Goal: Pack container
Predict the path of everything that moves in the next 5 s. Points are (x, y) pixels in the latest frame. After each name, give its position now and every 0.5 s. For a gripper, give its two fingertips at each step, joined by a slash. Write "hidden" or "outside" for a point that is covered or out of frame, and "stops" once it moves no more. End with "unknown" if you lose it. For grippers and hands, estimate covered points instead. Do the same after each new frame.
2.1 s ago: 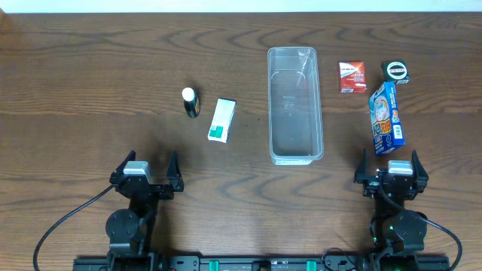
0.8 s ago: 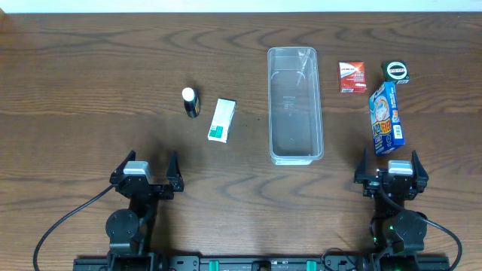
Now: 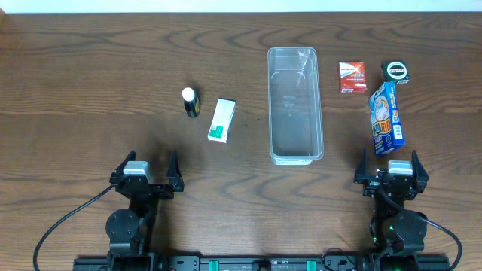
robot's right gripper: (367, 149)/(412, 152) (367, 149)/(412, 152) (338, 156)/(380, 145) (322, 172)/(363, 143) (365, 109)/(415, 97) (383, 86)/(425, 84) (388, 97)/(429, 95) (378, 107)/(415, 105) (374, 115)/(406, 113) (374, 116)/(402, 115) (377, 116)/(397, 115)

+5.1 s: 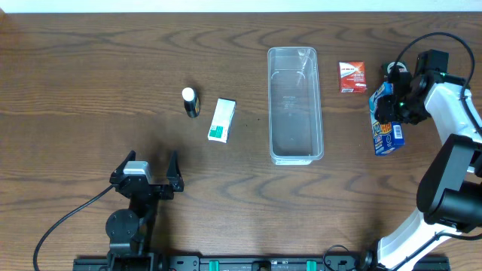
blue KoolFever box: (386, 118) (386, 116) (386, 114) (389, 78) (363, 51) (313, 55) (298, 70) (294, 77) (287, 84) (281, 90) (281, 90)
robot's right gripper: (377, 116)/(396, 115) (382, 116)/(391, 115) (383, 111)/(386, 111) (387, 71)/(391, 71) (357, 44)/(361, 44) (311, 51)/(314, 52) (296, 67)/(299, 68) (292, 72)/(296, 74) (282, 75)/(298, 80) (286, 76)/(294, 79) (276, 86)/(276, 86)

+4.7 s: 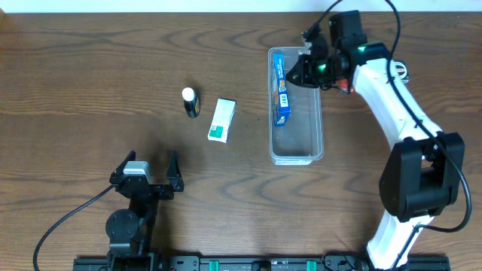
blue KoolFever box: (281, 90) (281, 90) (281, 90) (281, 90) (285, 92) (292, 95) stops
robot's right gripper: (287, 78)/(287, 78) (278, 86)/(278, 86) (281, 86)/(281, 86) (281, 86)/(281, 86) (288, 88)/(288, 88) (305, 92)/(305, 92) (327, 61)/(345, 59) (361, 53)/(400, 49) (351, 65)/(383, 67) (340, 72)/(371, 74) (335, 73)/(368, 74)

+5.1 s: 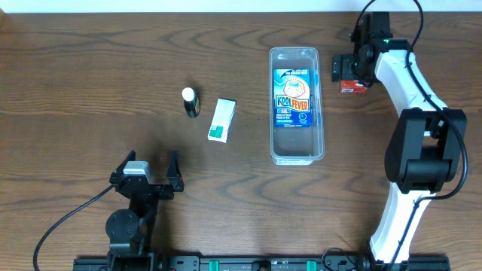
small red box: (352, 77) (352, 77) (352, 77) (352, 77) (352, 77) (352, 77) (354, 80) (357, 69) (317, 79) (297, 95) (294, 96)
robot's right gripper: (336, 73)/(369, 74) (338, 74)/(371, 74) (338, 79)/(371, 79) (338, 80)/(367, 80) (339, 77)/(365, 77) (341, 79)/(363, 79) (342, 83)/(363, 83) (348, 67)/(373, 69) (296, 77)/(321, 75) (281, 95)/(305, 95) (282, 90)/(306, 90)

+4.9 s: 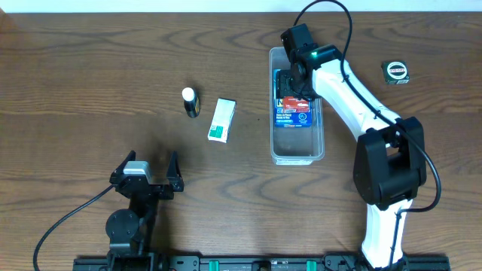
robot's right gripper: (282, 90)/(306, 91) (280, 78)/(310, 77) (386, 36)/(430, 35) (395, 63)/(432, 58) (384, 72)/(416, 63) (382, 71)/(414, 64) (379, 75)/(410, 69) (379, 75)/(410, 70) (385, 76)/(416, 73) stops

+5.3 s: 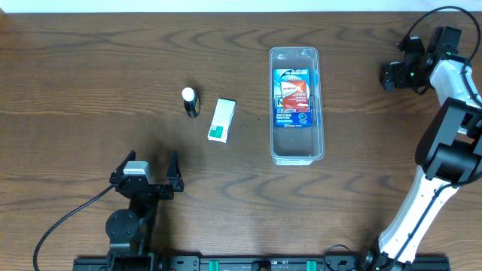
dark green box with round white label: (395, 72) (395, 72) (395, 72) (394, 72) (400, 62) (366, 58) (323, 69) (298, 84) (297, 93) stops
robot's right gripper: (382, 79)/(413, 75) (381, 80)/(409, 76) (386, 76)/(406, 74) (386, 75)/(405, 74) (394, 63)/(413, 65) (361, 61)/(382, 63) (301, 73)/(324, 72) (287, 86)/(310, 85) (285, 97)/(309, 96) (284, 96)/(311, 95) (320, 65)/(362, 66)

